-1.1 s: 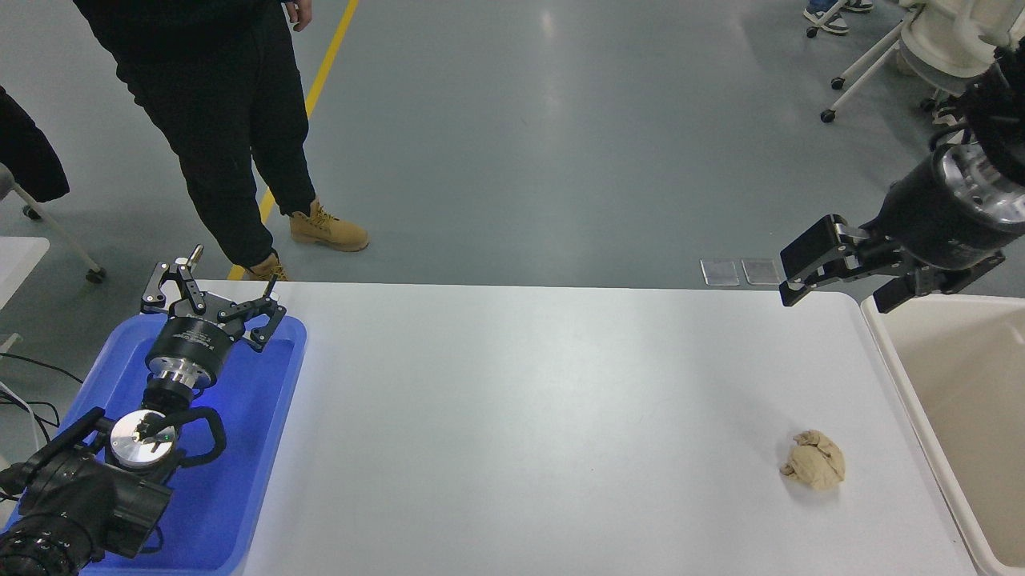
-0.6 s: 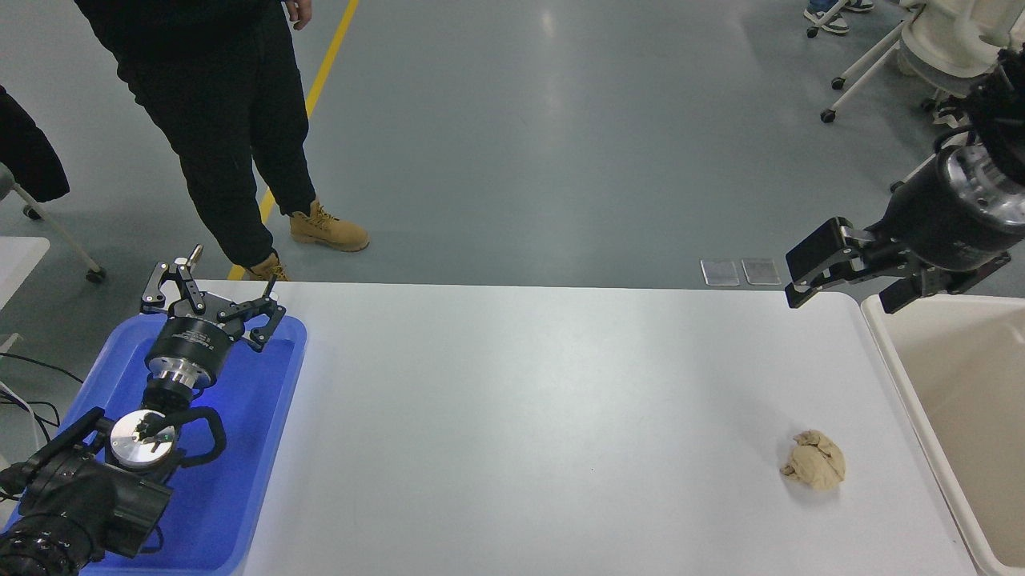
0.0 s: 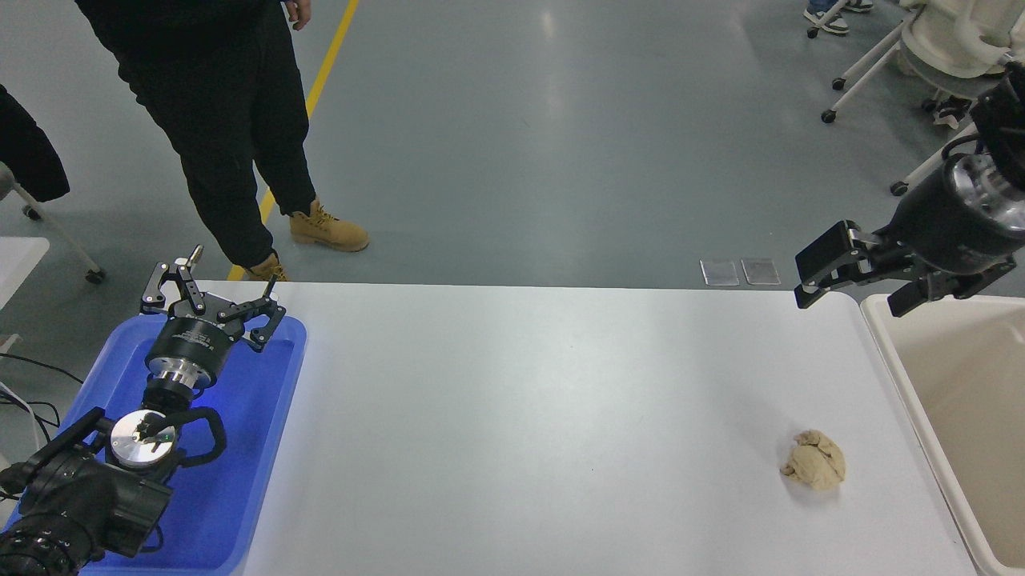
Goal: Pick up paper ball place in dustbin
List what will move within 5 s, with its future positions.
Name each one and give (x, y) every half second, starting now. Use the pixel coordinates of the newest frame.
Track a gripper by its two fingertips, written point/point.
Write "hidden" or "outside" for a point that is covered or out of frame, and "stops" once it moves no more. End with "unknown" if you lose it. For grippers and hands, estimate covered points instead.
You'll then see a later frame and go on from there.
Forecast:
crumpled brown paper ball: (815, 461) (815, 461) (815, 461) (815, 461) (815, 461) (815, 461) (816, 461) (827, 453) (878, 380) (937, 249) (970, 220)
robot's right gripper: (804, 299)/(891, 308) (814, 275)/(900, 287) (837, 265)/(920, 283) (892, 284)/(966, 308) (866, 386)/(932, 417) (828, 425)/(890, 458) (793, 436)/(852, 468) (823, 458)/(823, 458) (870, 382)/(870, 382) (929, 247)/(929, 247) (960, 217)/(960, 217)

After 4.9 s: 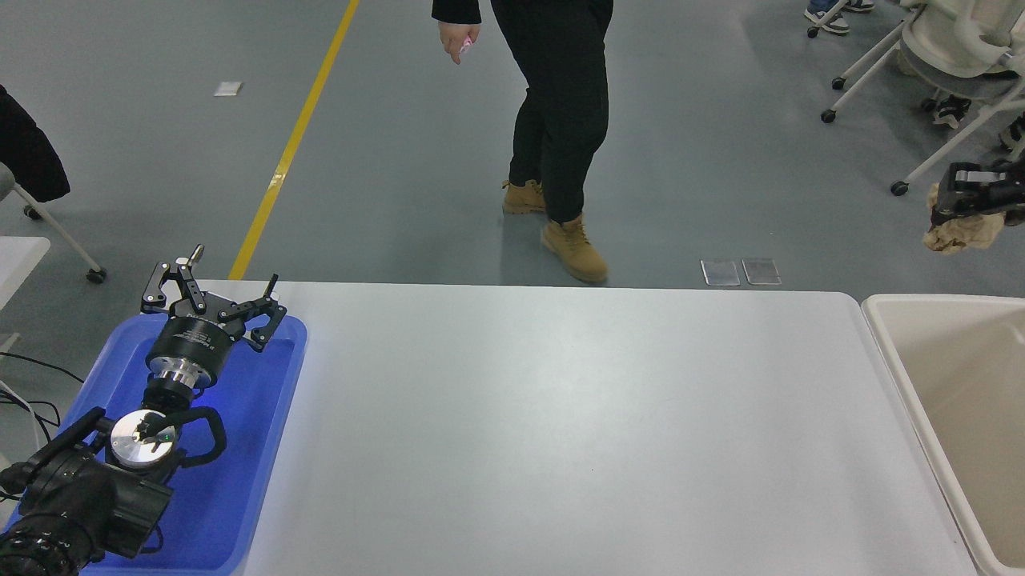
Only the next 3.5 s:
crumpled brown paper ball: (961, 221) (993, 219) hidden hidden hidden hidden hidden hidden
robot's right gripper: (957, 217)/(957, 217) outside outside outside outside outside (895, 244)/(892, 303) (877, 127)/(824, 181)

